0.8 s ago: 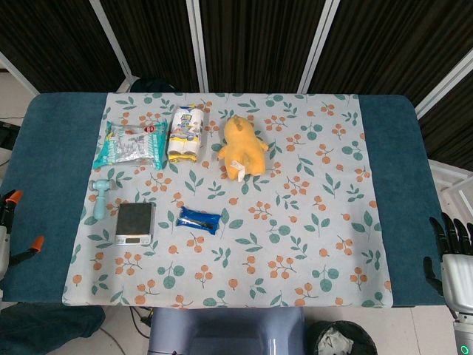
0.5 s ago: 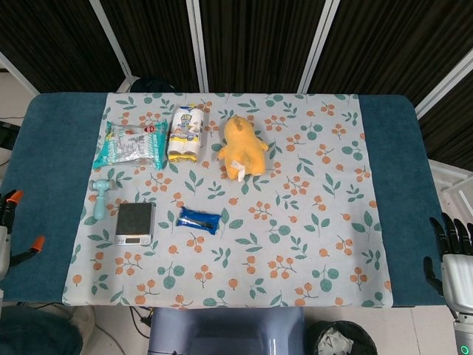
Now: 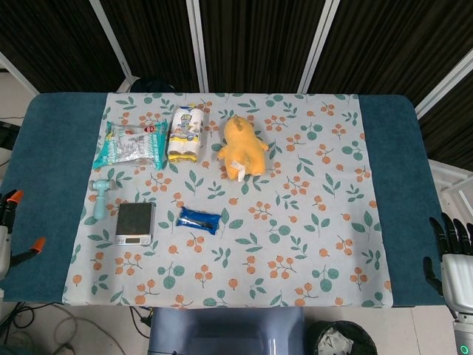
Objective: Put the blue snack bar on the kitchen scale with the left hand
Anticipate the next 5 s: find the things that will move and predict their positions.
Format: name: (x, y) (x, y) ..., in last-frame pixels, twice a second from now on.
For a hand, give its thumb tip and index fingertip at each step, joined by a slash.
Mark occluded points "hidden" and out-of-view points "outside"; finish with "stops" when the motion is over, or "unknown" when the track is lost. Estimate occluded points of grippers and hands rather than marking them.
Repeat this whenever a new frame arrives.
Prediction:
blue snack bar: (198, 220) (198, 220) (198, 220) (198, 220) (198, 220) (198, 220) (190, 215) (160, 211) (128, 214) (126, 217) (126, 217)
left robot hand: (43, 239)/(21, 192) (70, 233)/(59, 182) (121, 226)/(133, 176) (160, 228)/(177, 184) (180, 231)/(198, 195) (194, 233)/(212, 205) (188, 227)/(204, 203) (159, 222)/(172, 197) (127, 224)/(137, 197) (122, 228)/(136, 195) (108, 230)/(120, 188)

